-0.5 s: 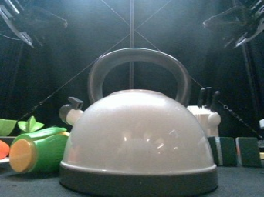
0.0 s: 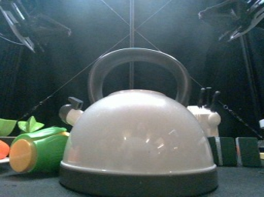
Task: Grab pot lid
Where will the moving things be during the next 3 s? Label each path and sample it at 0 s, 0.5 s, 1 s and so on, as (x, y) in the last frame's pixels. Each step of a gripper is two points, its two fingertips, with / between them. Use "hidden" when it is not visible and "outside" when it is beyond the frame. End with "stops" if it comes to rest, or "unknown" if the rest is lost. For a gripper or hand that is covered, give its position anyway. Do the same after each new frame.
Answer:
left gripper: (70, 33)/(44, 52) (85, 68)/(65, 82) (101, 103)/(85, 112) (104, 115)/(87, 122) (103, 123)/(86, 129) (101, 126)/(86, 131) (99, 127)/(87, 131)
right gripper: (199, 16)/(218, 40) (197, 20)/(217, 44) (195, 24)/(215, 47) (195, 29)/(216, 50) (194, 33)/(216, 52) stops

